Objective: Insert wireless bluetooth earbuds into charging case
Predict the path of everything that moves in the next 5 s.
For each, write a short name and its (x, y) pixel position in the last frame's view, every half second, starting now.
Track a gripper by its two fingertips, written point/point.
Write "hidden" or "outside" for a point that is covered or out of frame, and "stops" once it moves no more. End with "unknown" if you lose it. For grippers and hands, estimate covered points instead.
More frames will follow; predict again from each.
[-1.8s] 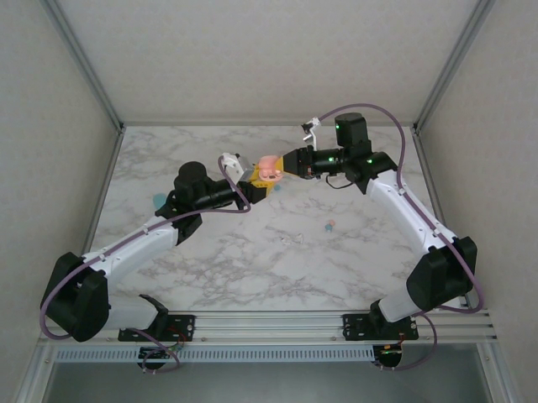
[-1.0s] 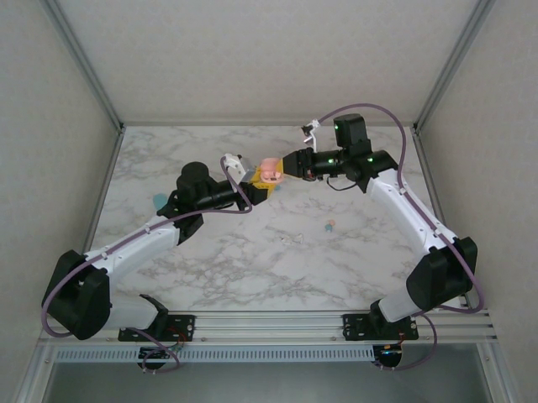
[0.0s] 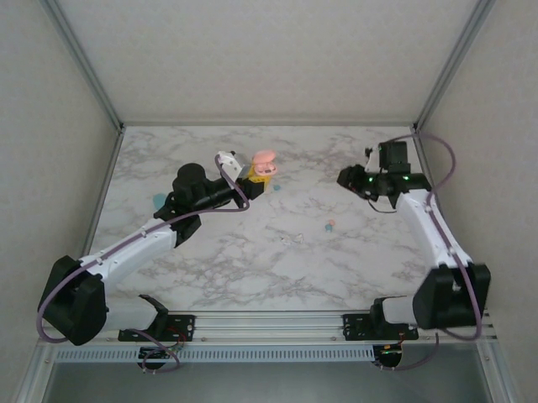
pink earbud: (332, 222) hidden hidden hidden (327, 217) (326, 218) (327, 218) (327, 218) (327, 218) (327, 218) (324, 213)
robot's right gripper: (336, 178)/(345, 183) (330, 217)/(338, 222) (323, 223)/(331, 227) (323, 216)/(331, 220) (320, 213)/(327, 216) (319, 212)/(326, 213) (319, 216)/(326, 216) (319, 217)/(325, 216) (319, 217)/(325, 216) (319, 217)/(325, 217) (319, 210)/(323, 210)

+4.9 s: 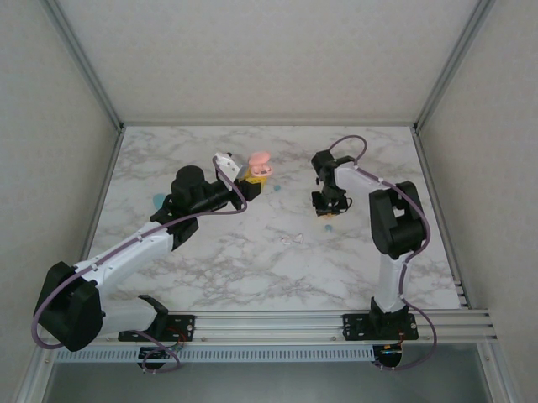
pink charging case: (261, 165) (266, 165) (271, 166) (276, 167) stops
pink earbud: (328, 217) (308, 199) (288, 181) (272, 167) (272, 169) (273, 172) stops
pink earbud: (266, 170) (271, 170) (277, 171) (282, 172) (282, 173) (282, 175) hidden hidden (283, 176) stops
robot's left gripper: (258, 170)/(264, 178) (259, 171)/(266, 179) (267, 172)/(272, 180) (275, 170)/(280, 178) stops
robot's right gripper: (320, 214)/(324, 214) (303, 184)/(307, 184) (286, 161)/(288, 162) (272, 163)/(275, 164) (270, 163)/(273, 164) (271, 164)/(273, 165) (270, 167)/(273, 168) (270, 167)/(274, 168) (269, 166)/(275, 167) (270, 163)/(276, 164) (273, 159)/(280, 160)

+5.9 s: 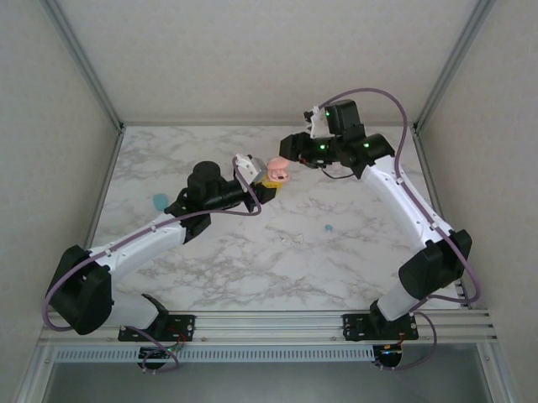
pink charging case: (278, 170) (279, 170) (279, 167) (279, 167) (279, 169) (288, 174) (298, 180) (309, 185) (312, 187) stops
robot's left gripper: (276, 173)/(281, 183) (276, 169)/(281, 178) (277, 167)/(282, 176) (278, 166)/(283, 175) (275, 167)/(283, 180) (263, 173)/(273, 187) (223, 155)/(243, 164) (211, 159)/(232, 164) (206, 163)/(229, 167) (168, 179)/(193, 173) (151, 202)/(172, 192)
robot's right gripper: (277, 151)/(287, 154) (285, 166)/(293, 171) (279, 165)/(282, 172) (281, 166)/(282, 170) (281, 167)/(282, 172) (295, 170)/(297, 175) (309, 187)/(312, 193) (309, 183)/(313, 187) (312, 184)/(322, 191) (320, 170)/(334, 177) (323, 175)/(338, 182)

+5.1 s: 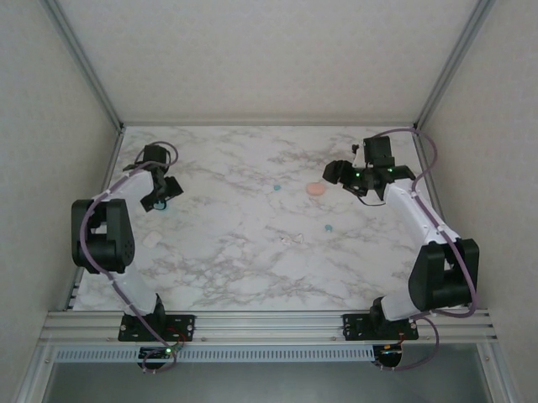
blue charging case: (161, 201) (162, 202) (164, 202) hidden (252, 191) (260, 195) (261, 192) (261, 193) (262, 190) (268, 176) (268, 169)
robot's left gripper: (153, 203)/(174, 194) (156, 205)/(171, 199) (161, 204)/(171, 201) (219, 187)/(228, 189) (249, 189)/(253, 199) (259, 192)/(261, 203) (260, 191)/(262, 202) (258, 191)/(260, 202) (256, 188)/(259, 203) (235, 175)/(244, 190) (256, 165)/(264, 181)
robot's right gripper: (324, 174)/(339, 181) (325, 176)/(340, 184) (325, 179)/(340, 187) (319, 181)/(332, 189) (311, 175)/(321, 184) (282, 177)/(290, 183) (264, 185)/(272, 191) (259, 191)/(265, 195) (260, 190)/(263, 192) (275, 174)/(276, 177) (275, 167)/(275, 171)

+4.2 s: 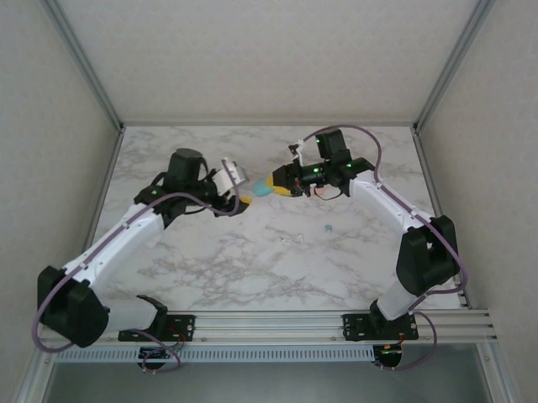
blue charging case: (263, 188) (269, 171) (268, 168) (266, 169) (266, 171) (266, 178) (266, 178) (272, 166) (272, 160) stops
robot's left gripper: (244, 184)/(250, 200) (242, 168)/(252, 184) (259, 160)/(266, 177) (263, 162)/(268, 177) (265, 170)/(268, 180) (267, 175)/(269, 186) (266, 176)/(269, 187) (257, 167)/(262, 181) (263, 159)/(268, 174) (267, 158)/(271, 171) (269, 160)/(273, 172)
robot's right gripper: (266, 185)/(269, 188) (274, 169)/(275, 173) (274, 168)/(274, 172) (272, 169)/(272, 173) (271, 171)/(273, 176) (269, 178)/(274, 184) (270, 181)/(272, 183) (276, 170)/(277, 174) (276, 164)/(276, 168) stops

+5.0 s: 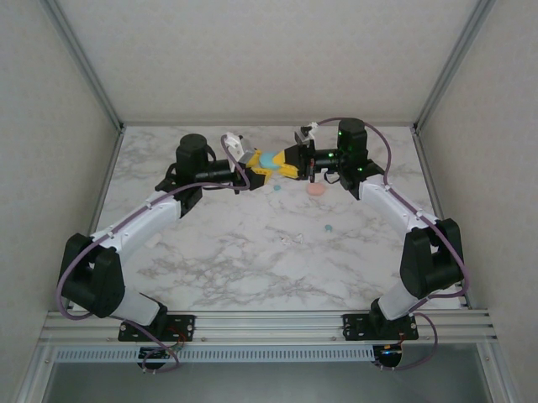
blue charging case: (270, 160) (269, 160) (269, 160) (269, 160) (270, 164) (274, 171) (279, 178) (280, 179) (279, 177) (277, 174) (276, 171)
robot's left gripper: (269, 160)/(273, 172) (269, 160)/(273, 173) (270, 159)/(274, 173) (270, 159)/(274, 172) (270, 161)/(273, 172) (271, 173)/(274, 182) (277, 180)/(279, 190) stops
robot's right gripper: (275, 165)/(275, 168) (275, 165)/(275, 169) (275, 165)/(275, 168) (275, 164)/(275, 168) (275, 165)/(275, 170) (278, 164)/(284, 171) (281, 184)/(292, 175) (281, 188)/(293, 177) (281, 186)/(294, 177) (284, 173)/(299, 166) (285, 167)/(303, 161)

